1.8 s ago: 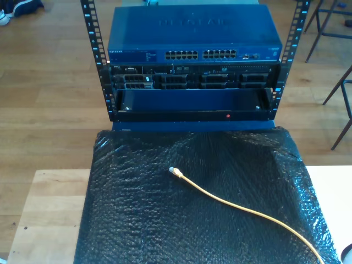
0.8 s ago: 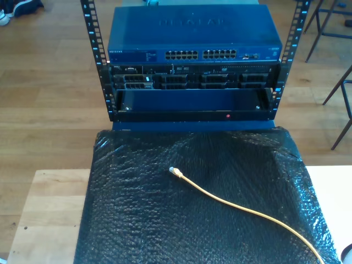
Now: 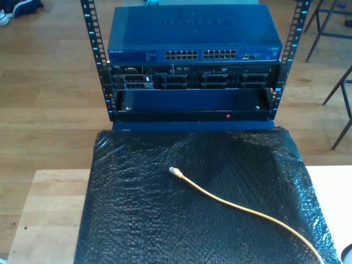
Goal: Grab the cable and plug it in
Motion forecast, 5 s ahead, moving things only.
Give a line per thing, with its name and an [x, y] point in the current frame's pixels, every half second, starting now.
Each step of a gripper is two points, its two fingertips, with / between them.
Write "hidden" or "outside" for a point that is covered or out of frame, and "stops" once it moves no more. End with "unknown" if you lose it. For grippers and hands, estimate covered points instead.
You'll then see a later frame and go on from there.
robot's left gripper: outside outside outside outside outside outside outside [22, 256]/outside [42, 240]/outside [47, 237]/outside [47, 231]/outside
robot's right gripper: outside outside outside outside outside outside outside outside [284, 202]/[291, 171] [246, 179]/[262, 149] [224, 175]/[241, 146]

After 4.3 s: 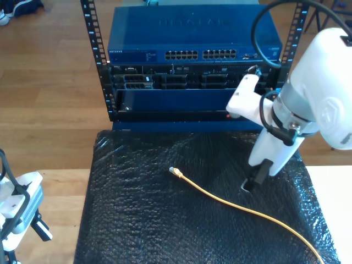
robot's left gripper: [44, 239]/outside [48, 235]/outside [47, 231]/outside [53, 230]/[38, 263] [54, 229]/[39, 263] [56, 229]/[42, 263] [56, 229]/[42, 262] [59, 229]/[45, 262] stops
robot's right gripper: [252, 187]/[265, 156] [229, 175]/[246, 145] [212, 171]/[231, 143] [201, 170]/[221, 143] [193, 175]/[213, 148] [184, 176]/[203, 151] [179, 176]/[196, 152] [177, 182]/[196, 160] [177, 187]/[197, 166] [175, 183]/[193, 165] [178, 181]/[195, 163]

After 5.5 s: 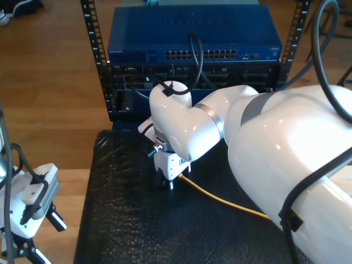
yellow ethernet cable: [250, 211] [250, 211] [250, 211] [250, 211] [251, 211] [251, 211] [251, 211] [251, 210] [254, 206] [259, 199] [267, 193]
robot's left gripper: [59, 229]/[45, 262] [59, 230]/[45, 263] [59, 229]/[45, 262] [59, 229]/[45, 262] [59, 228]/[45, 261] [59, 228]/[45, 261] [59, 228]/[45, 261] [59, 228]/[45, 261] [59, 228]/[45, 261] [59, 221]/[44, 254] [73, 207]/[60, 240]
robot's right gripper: [175, 183]/[190, 168] [176, 180]/[188, 167] [179, 178]/[189, 168] [182, 177]/[190, 168] [184, 174]/[191, 167] [183, 174]/[190, 167] [182, 172]/[188, 166] [184, 173]/[189, 167] [186, 170]/[189, 167] [179, 159]/[181, 156] [194, 158]/[195, 154]

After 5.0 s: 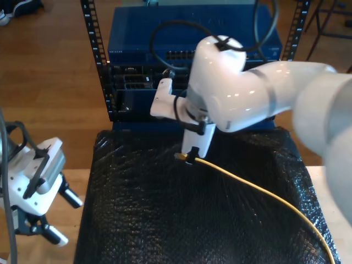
yellow ethernet cable: [267, 193] [282, 195] [288, 191] [290, 189] [284, 184] [277, 179] [275, 173] [271, 172] [266, 174] [263, 176] [263, 176]
robot's left gripper: [73, 207]/[60, 240] [105, 190]/[95, 221] [135, 166]/[128, 196] [155, 146]/[148, 176] [165, 122]/[161, 151] [179, 106]/[176, 135] [183, 102]/[180, 131] [183, 100]/[181, 130] [184, 98]/[182, 127] [183, 101]/[182, 123] [184, 101]/[184, 116]
robot's right gripper: [194, 158]/[195, 154] [215, 162]/[216, 157] [222, 152]/[223, 147] [234, 144]/[234, 139] [228, 134]/[228, 129] [221, 118]/[221, 113] [220, 117]/[219, 112] [213, 110]/[214, 106] [203, 116]/[203, 112] stops

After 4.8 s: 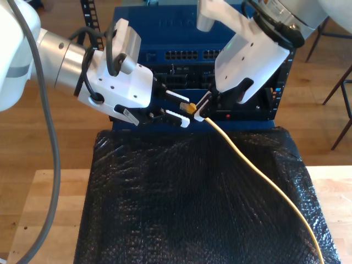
yellow ethernet cable: [263, 176] [263, 177] [263, 176] [263, 176] [263, 176] [265, 175] [271, 176] [276, 173] [277, 171] [276, 169] [276, 162]
robot's left gripper: [181, 105]/[182, 120] [185, 101]/[185, 116] [185, 103]/[185, 115] [185, 106]/[185, 117] [186, 107]/[186, 117] [186, 108]/[186, 114] [186, 114]/[186, 118] [189, 105]/[190, 109] [190, 101]/[191, 105] [187, 99]/[188, 102] [185, 92]/[185, 94]
robot's right gripper: [203, 115]/[203, 111] [203, 117]/[203, 113] [203, 116]/[203, 112] [203, 115]/[203, 111] [203, 115]/[203, 111] [203, 115]/[203, 111] [204, 117]/[204, 105] [210, 113]/[207, 83] [219, 107]/[206, 68] [230, 95]/[219, 53] [241, 98]/[232, 48]

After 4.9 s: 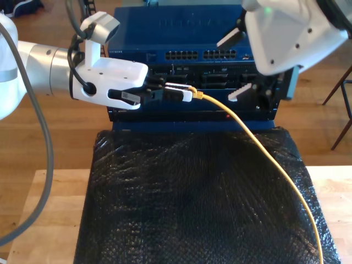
yellow ethernet cable: [276, 163] [276, 158] [277, 157] [276, 151] [275, 145] [274, 145] [273, 144] [273, 144] [276, 144] stops
robot's left gripper: [186, 95]/[186, 97] [184, 90]/[183, 91] [184, 91]/[183, 92] [183, 85]/[180, 86] [174, 75]/[170, 75] [174, 75]/[171, 75] [175, 76]/[171, 76] [174, 76]/[170, 76] [173, 77]/[169, 77] stops
robot's right gripper: [238, 96]/[228, 48] [247, 107]/[238, 55] [228, 107]/[218, 53] [211, 105]/[203, 49] [208, 102]/[201, 44] [199, 95]/[192, 40] [194, 88]/[190, 52] [194, 86]/[190, 55] [193, 84]/[190, 56] [192, 80]/[190, 58] [187, 82]/[184, 61]

